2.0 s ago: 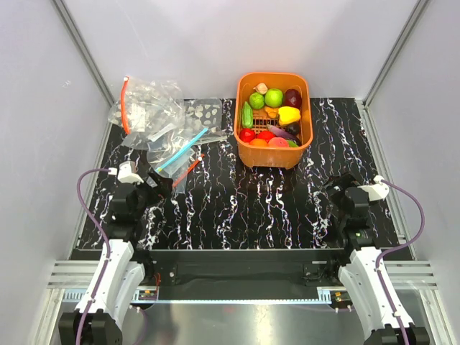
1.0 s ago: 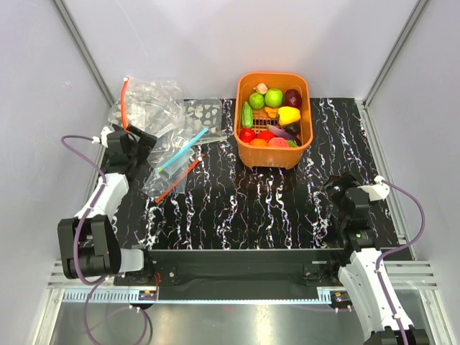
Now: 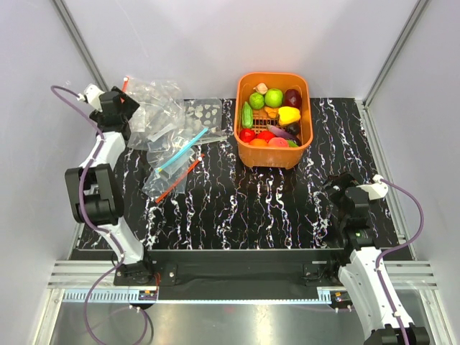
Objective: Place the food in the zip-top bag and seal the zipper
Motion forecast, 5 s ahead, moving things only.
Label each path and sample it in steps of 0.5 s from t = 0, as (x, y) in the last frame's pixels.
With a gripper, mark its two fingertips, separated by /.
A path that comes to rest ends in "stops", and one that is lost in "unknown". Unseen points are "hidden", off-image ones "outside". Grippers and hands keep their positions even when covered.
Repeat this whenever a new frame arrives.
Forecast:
clear zip-top bag with orange zipper: (151, 106) (151, 106) (150, 106) (140, 111) (141, 120) (169, 145) (186, 161) (207, 176) (211, 183) stops
robot's left gripper: (115, 118)/(129, 102) (118, 112)/(133, 103) (128, 105)/(128, 105) (119, 105)/(119, 105) (143, 114)/(143, 114) (169, 141)/(169, 141) (181, 156)/(181, 156) (223, 183)/(223, 184) (238, 195)/(254, 210) (230, 190)/(254, 207) (223, 198)/(237, 216)
robot's right gripper: (330, 177)/(346, 192) (330, 177)/(346, 192) (329, 177)/(345, 192) (328, 176)/(344, 192) (325, 176)/(342, 190) (321, 175)/(338, 187) (300, 175)/(314, 177) stops

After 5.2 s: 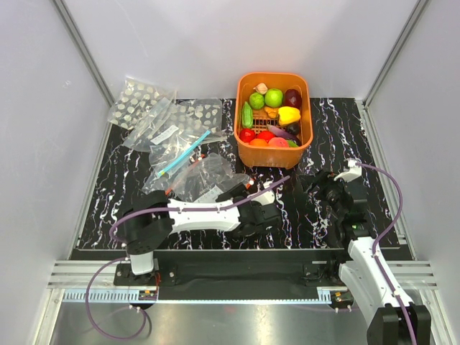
robot's left gripper: (220, 196)/(233, 211) (224, 197)/(233, 209) (221, 202)/(221, 202) (224, 197)/(224, 197) (232, 194)/(232, 194) (234, 190)/(234, 190) (234, 193)/(234, 193) (225, 185)/(225, 185) (216, 184)/(216, 184) (207, 175)/(207, 175) (201, 179)/(201, 179)
robot's right gripper: (300, 176)/(316, 179) (300, 176)/(316, 179) (300, 176)/(316, 179) (300, 176)/(315, 179) (275, 185)/(286, 185) (252, 192)/(264, 192) (236, 187)/(245, 186) (246, 189)/(246, 189) (255, 193)/(255, 193) (251, 194)/(251, 194) (229, 189)/(238, 188)

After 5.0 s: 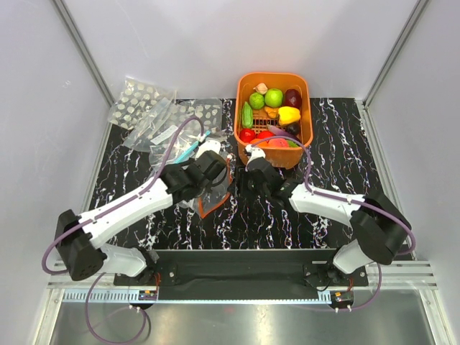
clear zip-top bag with orange zipper: (206, 183) (207, 182) (208, 181) (210, 183) (210, 184) (210, 185) (212, 184) (218, 183) (227, 184) (237, 184) (236, 192)
yellow bell pepper: (289, 116) (289, 116) hidden (289, 116) (288, 117) (286, 117) (277, 112) (255, 129) (256, 160) (254, 174) (252, 187)
robot's left gripper: (201, 180)/(201, 180) (208, 179)/(208, 179) (211, 179)/(211, 179) (212, 183)/(212, 183) (213, 184)/(213, 184) (213, 185)/(214, 185) (214, 185)/(214, 185) (222, 180)/(222, 180) (229, 183)/(229, 183) (243, 178)/(243, 178) (237, 182)/(237, 182)
robot's right gripper: (229, 189)/(239, 188) (245, 167)/(256, 166) (261, 119)/(283, 121) (268, 107)/(289, 105) (275, 113)/(294, 103) (281, 118)/(291, 109) (271, 102)/(286, 93) (243, 118)/(258, 110) (245, 156)/(258, 149) (244, 166)/(254, 161) (245, 183)/(255, 179)

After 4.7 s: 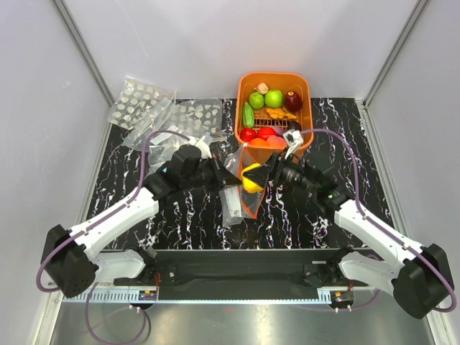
clear zip-top bag with orange zipper: (241, 184) (232, 198) (234, 196) (228, 193) (222, 191) (220, 193) stops
yellow bell pepper: (253, 178) (251, 193) (217, 200) (214, 200) (210, 200) stops
robot's left gripper: (240, 181)/(240, 181) (238, 181)/(238, 181) (237, 182)/(237, 182) (233, 185)/(233, 185) (218, 182)/(218, 182) (214, 193)/(214, 193) (214, 194)/(214, 194) (213, 191)/(213, 191) stops
robot's right gripper: (245, 173)/(255, 169) (240, 188)/(251, 184) (239, 180)/(254, 176) (249, 173)/(261, 171) (246, 163)/(258, 161) (264, 118)/(276, 116) (283, 105)/(302, 102) (282, 105)/(302, 101) (287, 103)/(306, 97) (288, 97)/(307, 90) (289, 103)/(305, 97)

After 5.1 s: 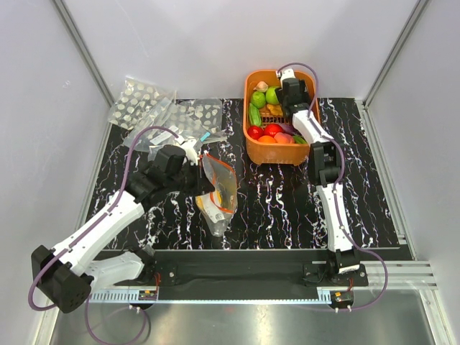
dark red apple: hidden hidden (292, 98) (276, 133) (247, 162) (232, 184) (226, 199) (222, 208) stops
robot's right gripper: (290, 102)/(305, 97) (289, 101)/(306, 96) (283, 95)/(302, 92) (267, 130)/(285, 125) (236, 166)/(250, 158) (224, 185)/(238, 176) (222, 188)/(239, 179) (226, 185)/(243, 176) (240, 159)/(259, 152) (263, 119)/(285, 118) (271, 103)/(291, 105)

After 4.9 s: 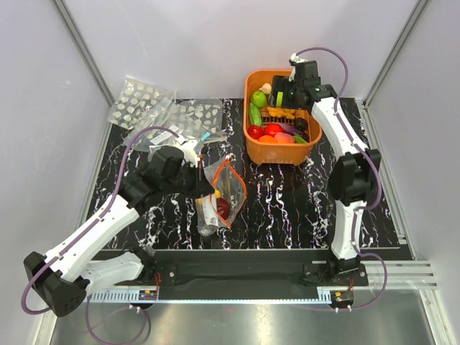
robot's right gripper: (270, 104)/(291, 106) (271, 114)/(291, 116) (275, 121)/(284, 122) (280, 109)/(282, 110) (273, 94)/(294, 97) (272, 100)/(292, 102) (277, 109)/(287, 111) (282, 114)/(286, 114) (278, 117)/(296, 119) (273, 94)/(293, 96) (272, 117)/(289, 118)

